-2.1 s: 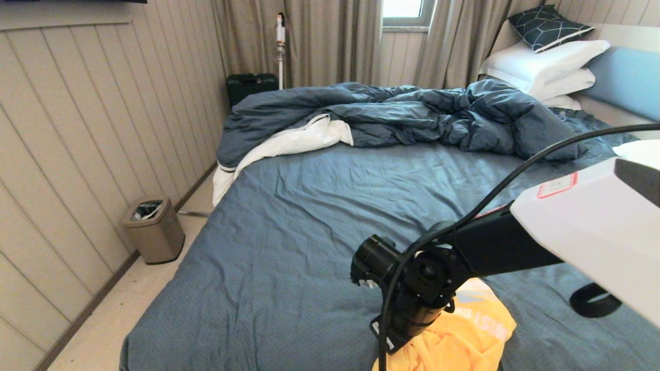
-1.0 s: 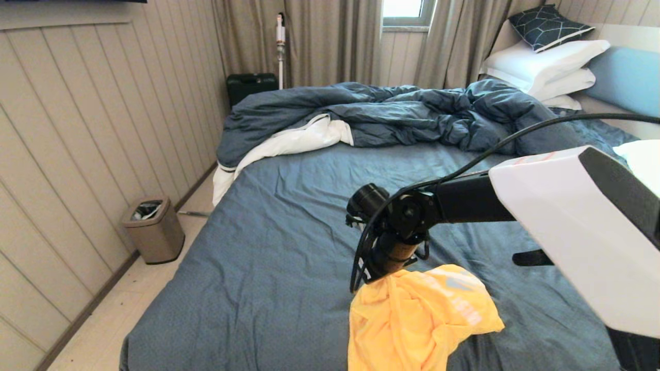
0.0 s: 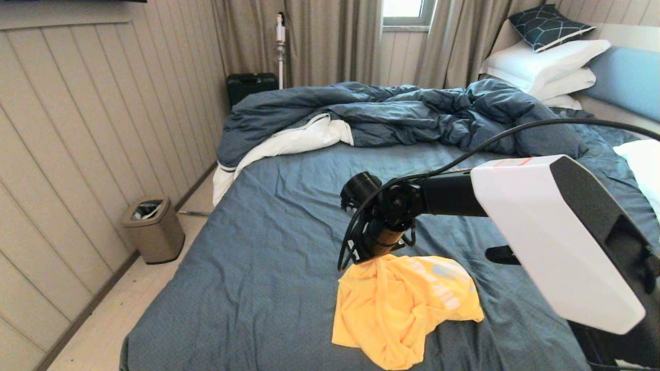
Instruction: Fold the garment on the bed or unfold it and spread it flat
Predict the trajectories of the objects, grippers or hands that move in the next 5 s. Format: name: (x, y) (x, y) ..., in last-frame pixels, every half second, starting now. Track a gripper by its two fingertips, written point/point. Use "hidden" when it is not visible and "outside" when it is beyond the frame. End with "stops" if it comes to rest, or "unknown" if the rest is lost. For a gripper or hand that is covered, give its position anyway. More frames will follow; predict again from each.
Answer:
yellow T-shirt: (400, 304) (396, 301) (396, 300) (395, 298) (395, 298) (395, 298) (394, 296) (393, 293) stops
robot's right gripper: (365, 255)/(368, 254) (362, 253)/(374, 249) (354, 252)/(384, 242) (390, 247)/(409, 242) (427, 269)/(428, 269) (391, 289)/(392, 289) (367, 270)/(368, 270) (335, 255)/(336, 255) (333, 246)/(334, 246) (341, 247)/(343, 247) (360, 258)/(361, 258)

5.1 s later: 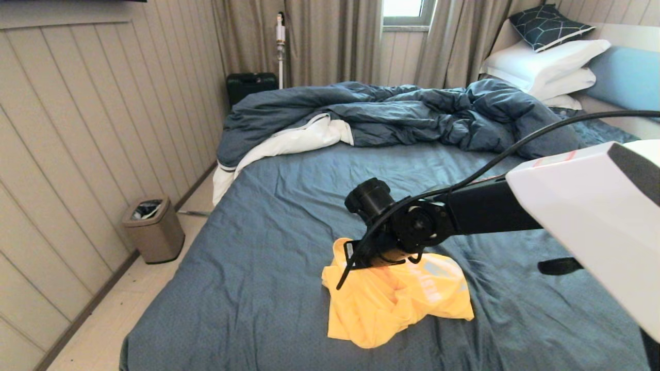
robot's right gripper: (362, 261)/(364, 261) (372, 279)/(373, 278) (365, 299)/(367, 298) (348, 307)/(350, 306) (322, 301)/(323, 300) (368, 267)/(369, 267) (417, 271)/(419, 271) (406, 276)/(407, 276) (385, 282)/(386, 282) (362, 276)/(363, 276) (369, 267)/(370, 267)

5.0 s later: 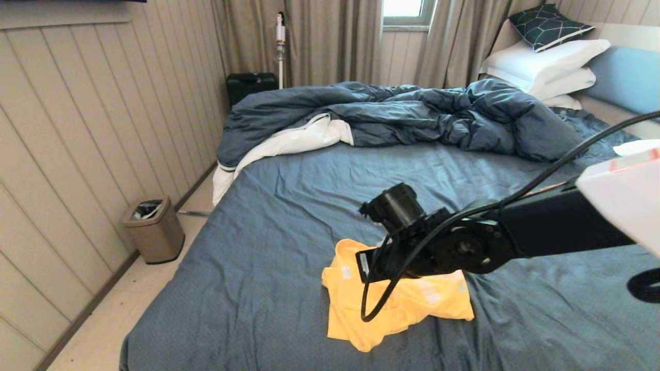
robot's right gripper: (369, 267)/(370, 267) (474, 227)/(476, 227) outside outside outside outside outside outside outside (602, 252)/(604, 251) (403, 226)/(405, 226)

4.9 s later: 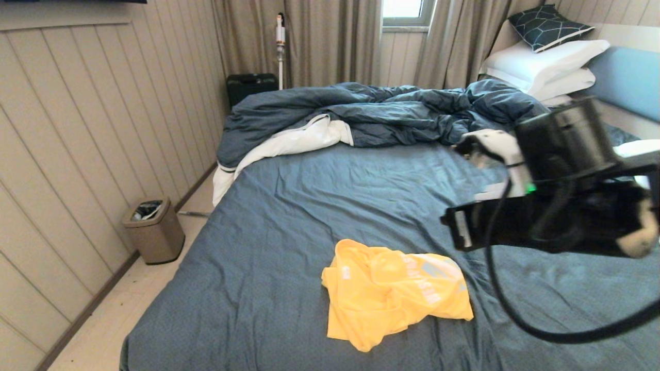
robot's left gripper: outside outside outside outside outside outside outside outside (38, 323)/(39, 323) (145, 287)/(146, 287) (155, 291)/(156, 292)
robot's right gripper: (442, 218)/(444, 218) (351, 263)/(358, 259) (332, 289)/(361, 269) (330, 289)/(366, 265) (333, 288)/(371, 263) (340, 287)/(368, 269) (355, 277)/(358, 276) (359, 273)/(361, 272) (363, 265)/(365, 264) (351, 274)/(364, 266) (341, 265)/(372, 249)

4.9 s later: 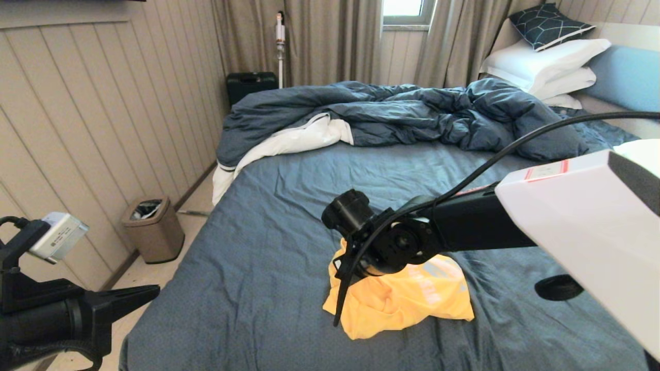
yellow T-shirt: (393, 288) (393, 288) (393, 289) (393, 289) (393, 288) (398, 286) (411, 276) (426, 268) (462, 276) (484, 281) (490, 283)
robot's left gripper: (155, 291)/(156, 291) (160, 275)/(161, 275) (186, 273)/(187, 273) (192, 279)/(193, 280) (193, 285)/(194, 286) (198, 277)/(199, 277) (221, 266)/(222, 266) (268, 261)/(269, 261) (329, 270)/(330, 270) (340, 277)/(341, 278) (347, 274)/(348, 275)
robot's right gripper: (343, 270)/(373, 254) (327, 245)/(365, 229) (332, 250)/(371, 234) (343, 248)/(369, 238) (358, 242)/(359, 242) (383, 228)/(384, 228) (470, 224)/(471, 224) (513, 233)/(515, 233) (589, 244)/(591, 245) (614, 267)/(616, 268) (591, 262)/(622, 269)

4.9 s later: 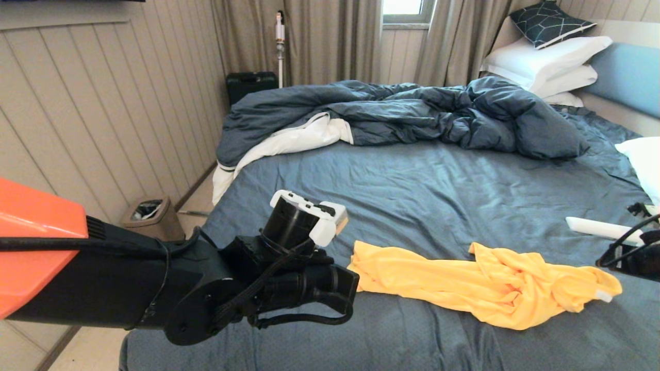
yellow T-shirt: (490, 283) (490, 283) (490, 283) (490, 283) (490, 283) (490, 283) (490, 283) (488, 284) (458, 284) (390, 290) (350, 294)
robot's left gripper: (346, 275)/(347, 276) (365, 280)/(366, 281) (356, 280)/(371, 282) (343, 272)/(375, 273) (344, 267)/(381, 267) (345, 271)/(385, 272) (363, 277)/(383, 278) (368, 278)/(370, 278) (319, 270)/(321, 270) (258, 282)/(259, 281) (208, 296)/(211, 296)
robot's right gripper: (594, 265)/(622, 271) (578, 243)/(621, 254) (578, 232)/(630, 243) (590, 239)/(632, 247) (621, 245)/(622, 245) (627, 239)/(629, 240) (628, 236)/(629, 236) (629, 234)/(631, 234) (621, 238)/(622, 238) (604, 246)/(606, 246) (589, 253)/(591, 253)

